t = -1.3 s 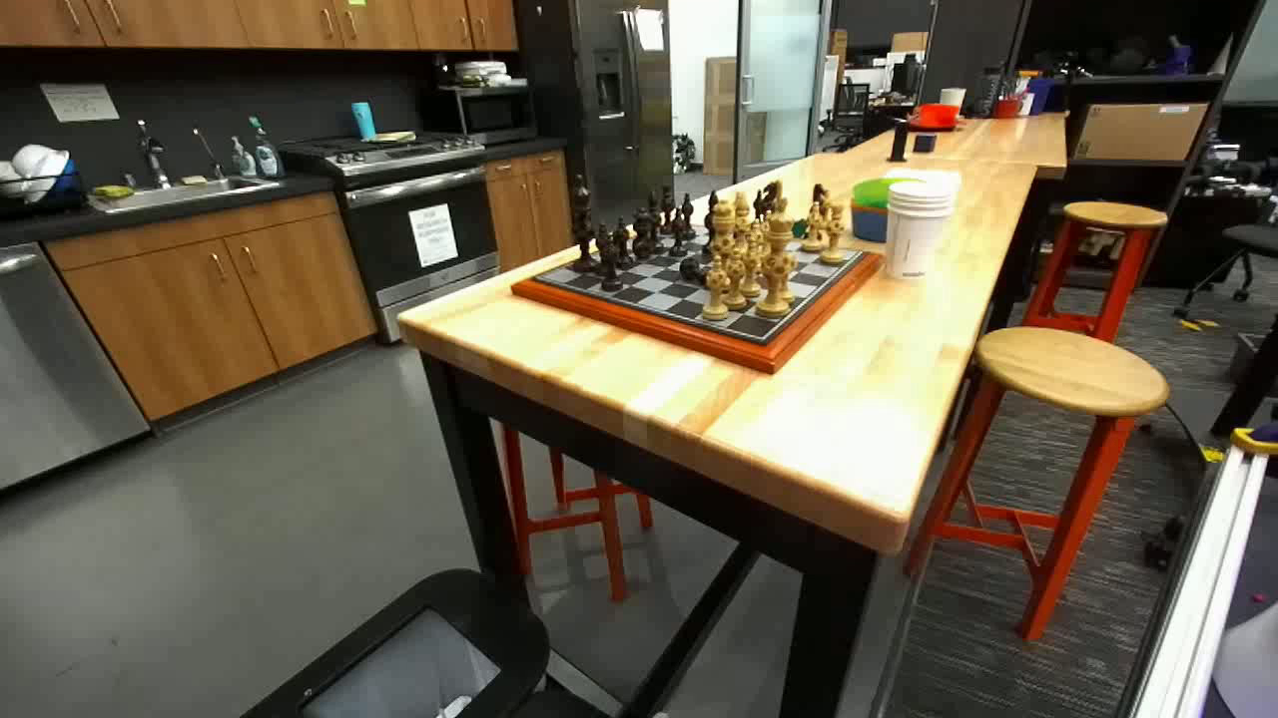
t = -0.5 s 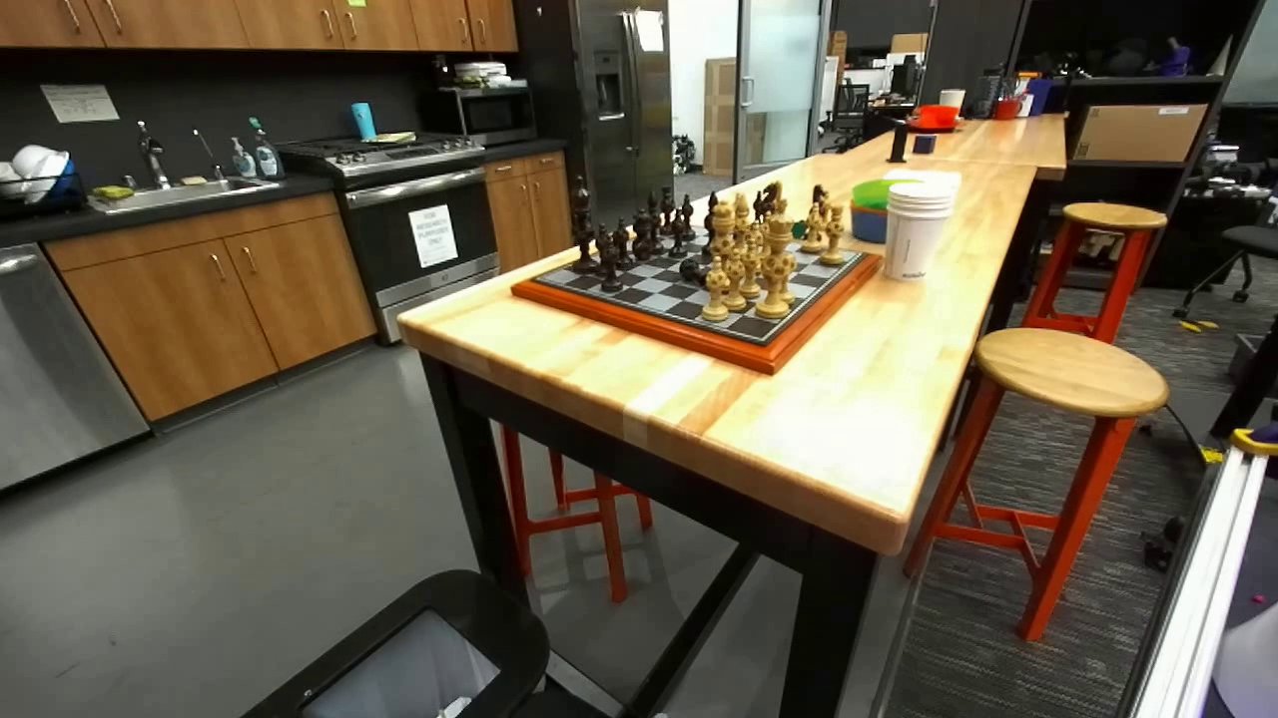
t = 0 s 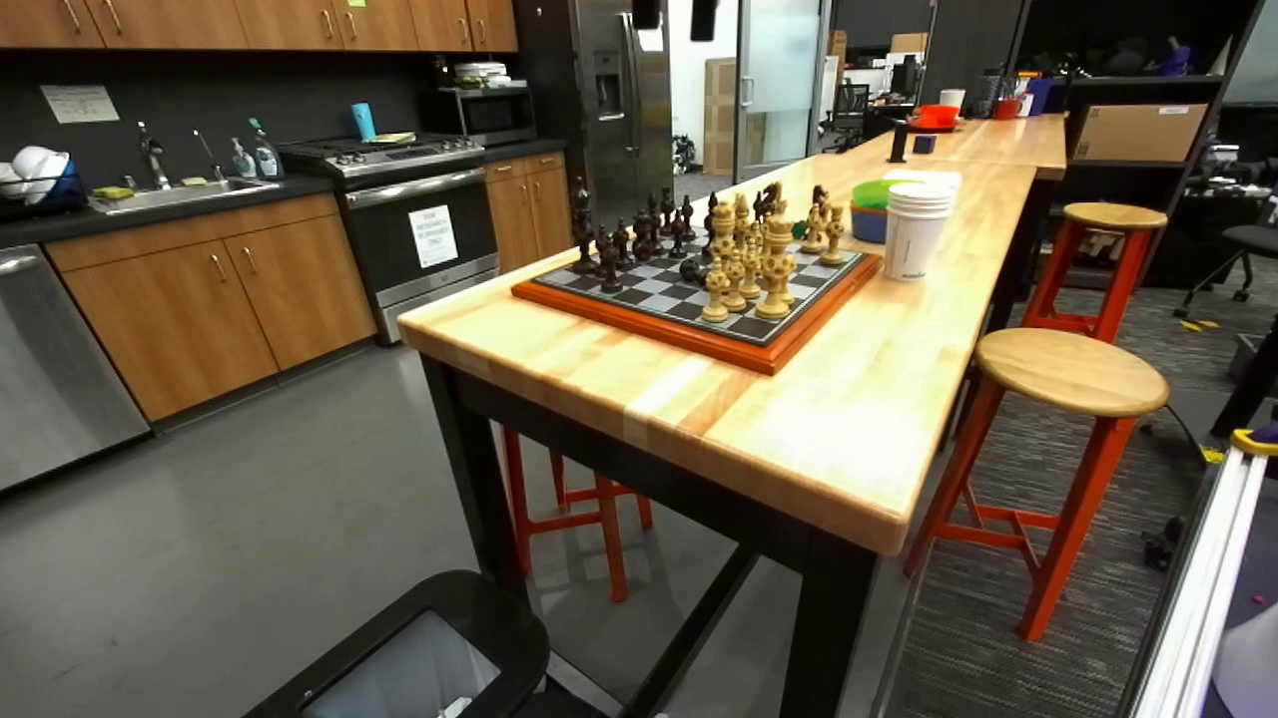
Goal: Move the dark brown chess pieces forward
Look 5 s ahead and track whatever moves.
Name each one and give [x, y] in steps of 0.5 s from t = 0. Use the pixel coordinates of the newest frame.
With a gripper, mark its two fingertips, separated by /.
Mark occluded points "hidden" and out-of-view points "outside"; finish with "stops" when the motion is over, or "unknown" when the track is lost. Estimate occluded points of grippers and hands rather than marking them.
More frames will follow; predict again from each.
black robot gripper: [647, 30]/[701, 42] [624, 80]/[680, 83] [602, 129]/[659, 125] [581, 176]/[639, 164] [579, 177]/[639, 165] [570, 202]/[633, 190] [566, 229]/[630, 217] [566, 253]/[630, 240] [567, 266]/[631, 253] [570, 269]/[630, 259] [582, 273]/[622, 264]

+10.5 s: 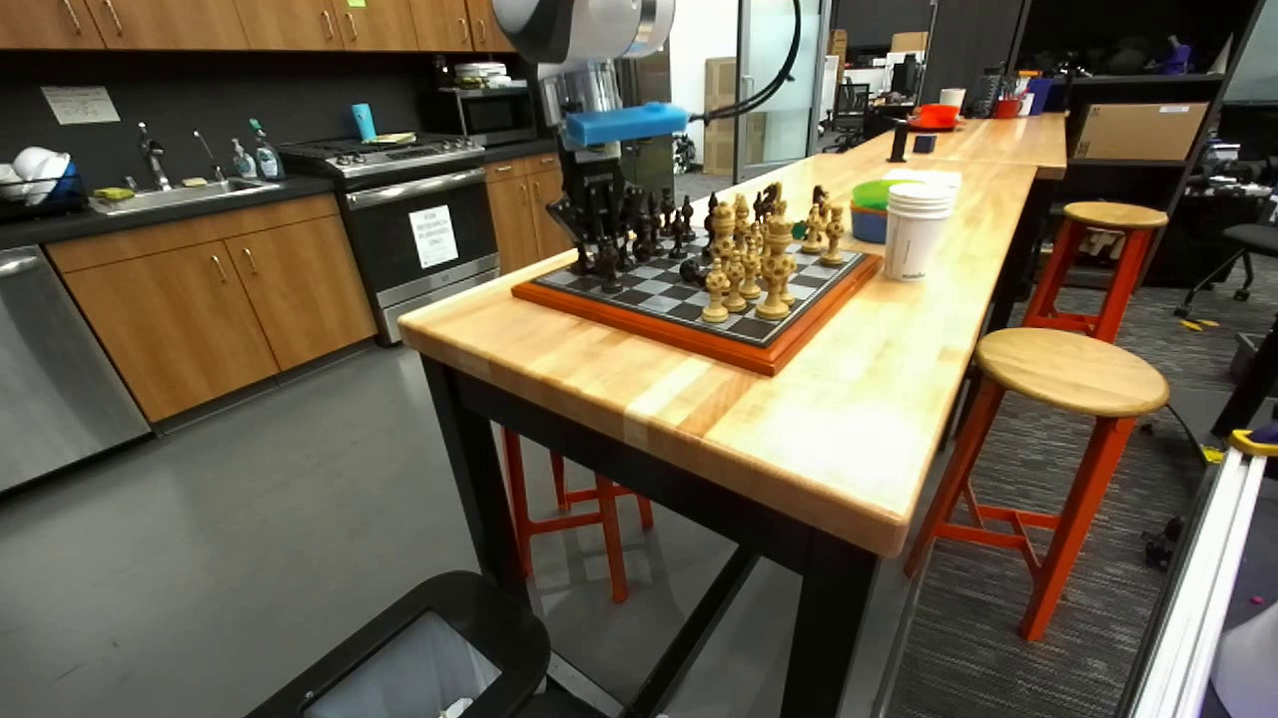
black robot gripper: [601, 273]/[615, 267] [605, 275]/[619, 269] [610, 278]/[625, 270] [606, 273]/[628, 263] [586, 255]/[624, 240] [566, 236]/[621, 216] [573, 231]/[615, 209] [585, 239]/[617, 218] [587, 240]/[612, 223] [589, 241]/[607, 229] [593, 241]/[605, 233]

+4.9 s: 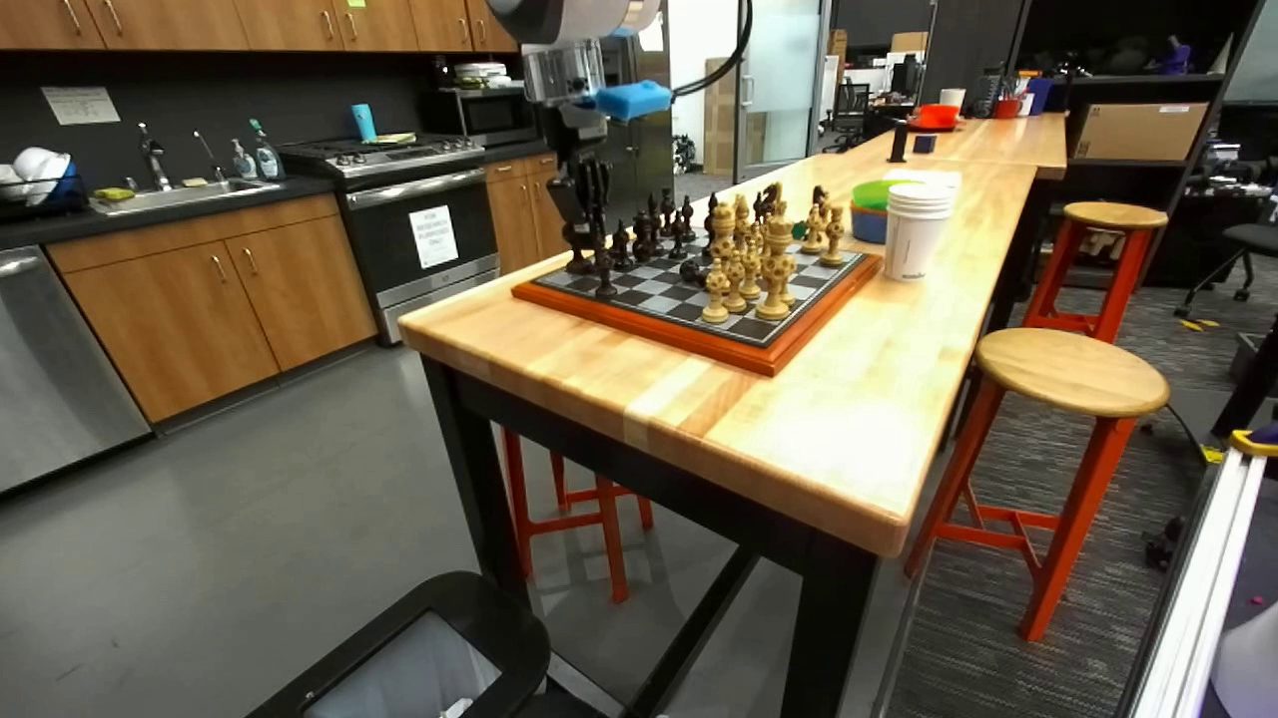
slender dark brown chess piece: [601, 247] [612, 247] [622, 246] [636, 247] [649, 255] stops
black robot gripper: [591, 241]/[603, 233] [604, 238]/[616, 231] [617, 235]/[628, 229] [632, 235]/[644, 229] [645, 241]/[655, 235] [639, 247]/[661, 233] [628, 247]/[661, 226] [586, 215]/[628, 194] [555, 203]/[600, 183] [542, 213]/[594, 192] [547, 230]/[600, 209]

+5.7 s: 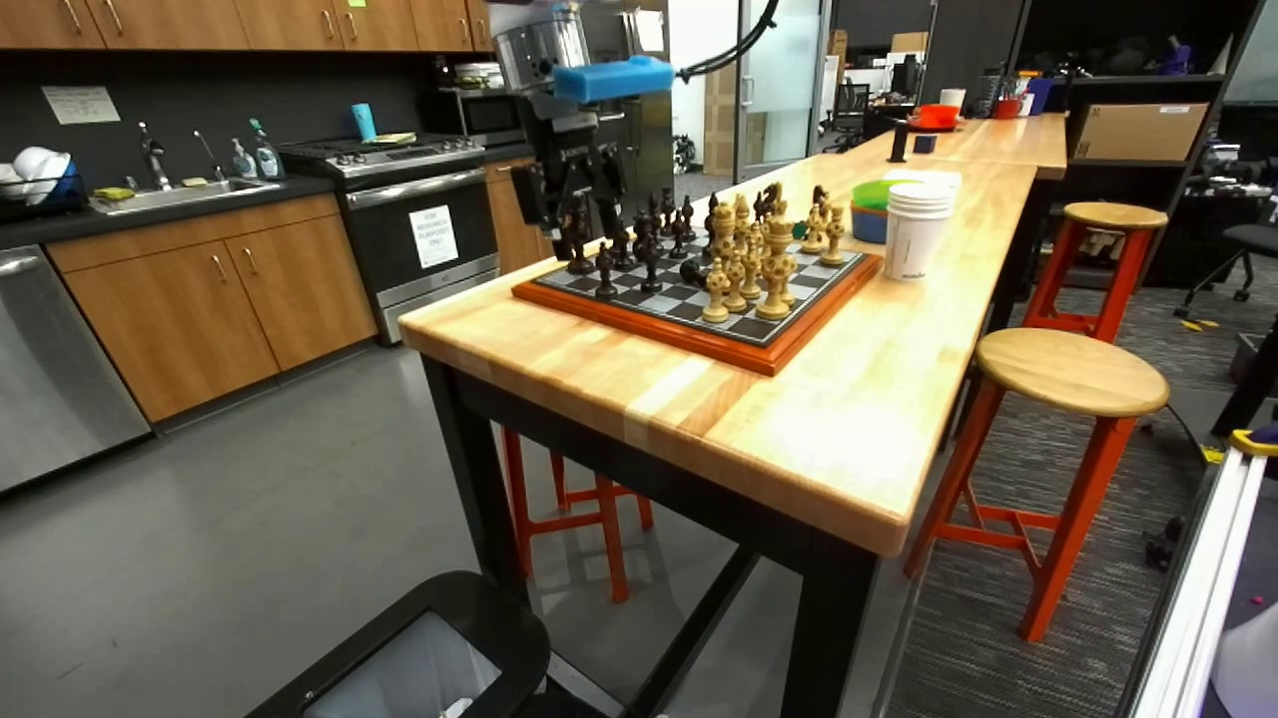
black robot gripper: [563, 259]/[615, 237] [579, 260]/[611, 245] [595, 261]/[607, 253] [599, 258]/[611, 250] [603, 256]/[615, 248] [596, 257]/[618, 244] [587, 258]/[621, 241] [572, 238]/[618, 219] [553, 185]/[601, 170] [556, 142]/[592, 132] [565, 139]/[591, 131]

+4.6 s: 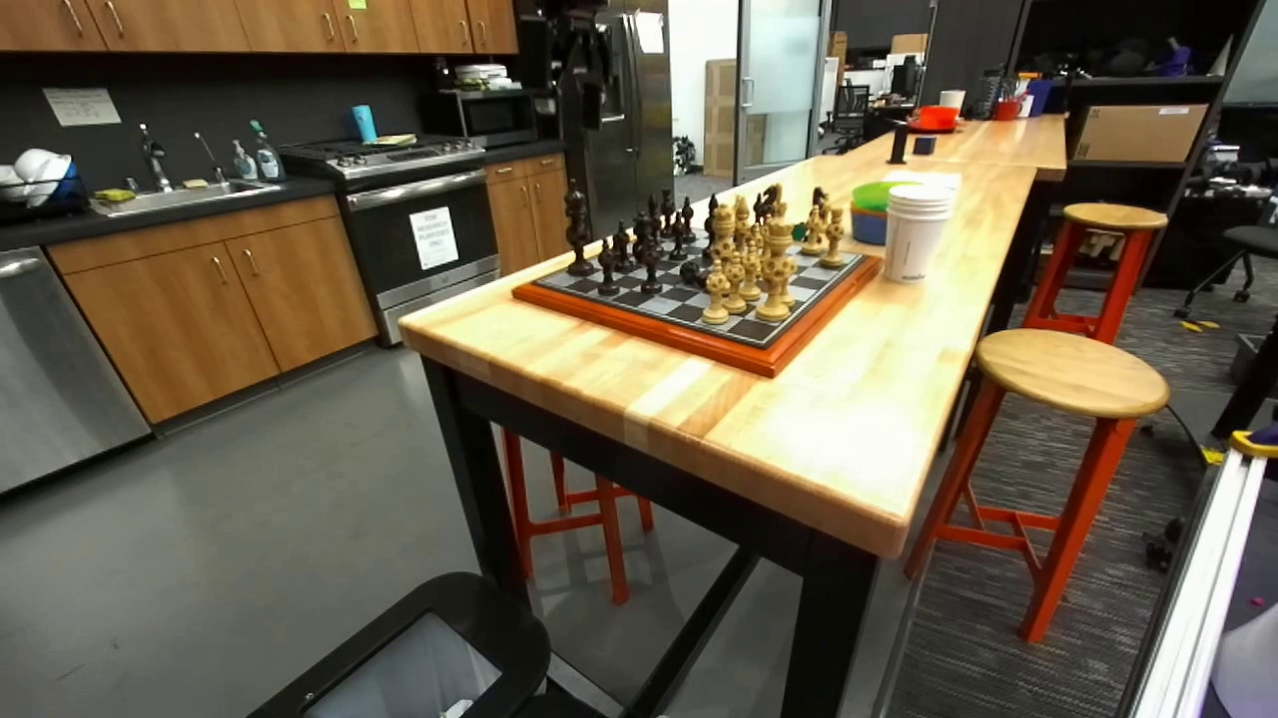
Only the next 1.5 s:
black robot gripper: [561, 138]/[593, 128] [564, 140]/[592, 132] [553, 146]/[599, 138] [571, 146]/[623, 135]

